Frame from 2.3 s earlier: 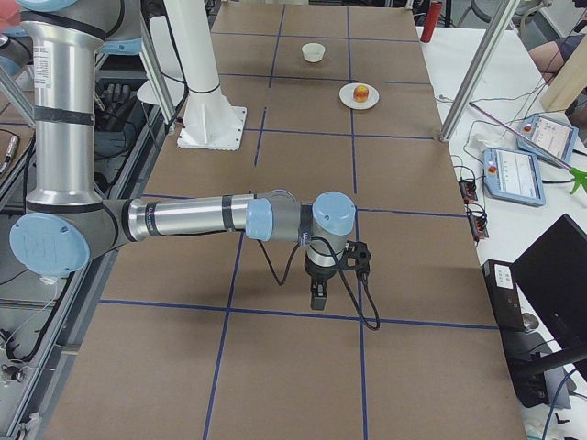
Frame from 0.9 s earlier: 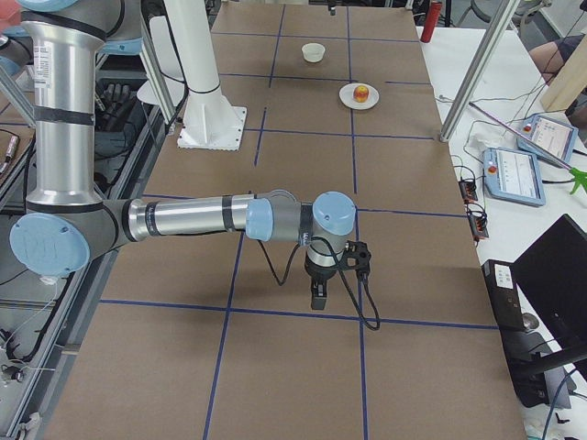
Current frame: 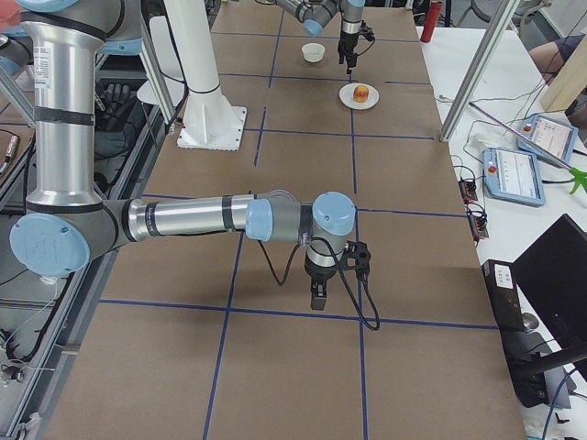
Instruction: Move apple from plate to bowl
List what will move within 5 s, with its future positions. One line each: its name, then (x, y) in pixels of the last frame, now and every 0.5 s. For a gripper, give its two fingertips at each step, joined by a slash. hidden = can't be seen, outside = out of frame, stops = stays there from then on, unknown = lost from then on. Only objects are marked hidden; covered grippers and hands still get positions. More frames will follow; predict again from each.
red-yellow apple: (360, 93) (360, 93) (360, 93) (360, 93) (360, 93) (361, 90) (362, 87) (350, 71) (331, 48) (325, 45) (320, 45)
right gripper: (349, 73)/(341, 64) (356, 80)/(348, 71) (363, 87)/(355, 78) (369, 93)/(360, 85) (368, 97)/(359, 89) (367, 95)/(359, 87) (367, 92)/(359, 84) (354, 77)/(348, 69) (333, 53)/(329, 46) (326, 50)/(323, 43) (320, 49)/(318, 42)

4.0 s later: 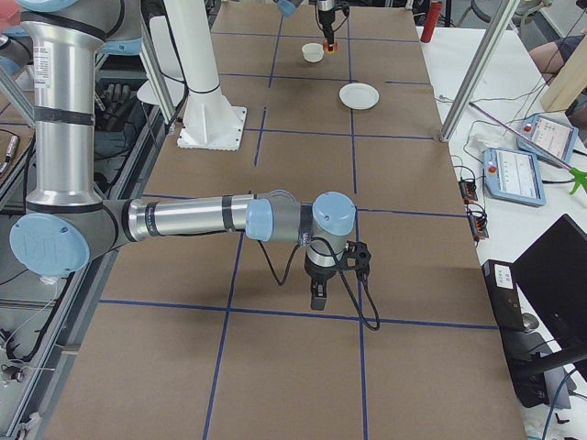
red-yellow apple: (329, 46) (324, 45) (319, 45) (315, 44) (315, 47) stops
right gripper: (331, 51)/(327, 44) (325, 50)/(322, 43) (320, 49)/(317, 41) (315, 48)/(313, 41) (316, 50)/(314, 42) (317, 52)/(314, 44) (316, 48)/(314, 39) (315, 33)/(313, 24) (315, 16)/(313, 8) outside outside

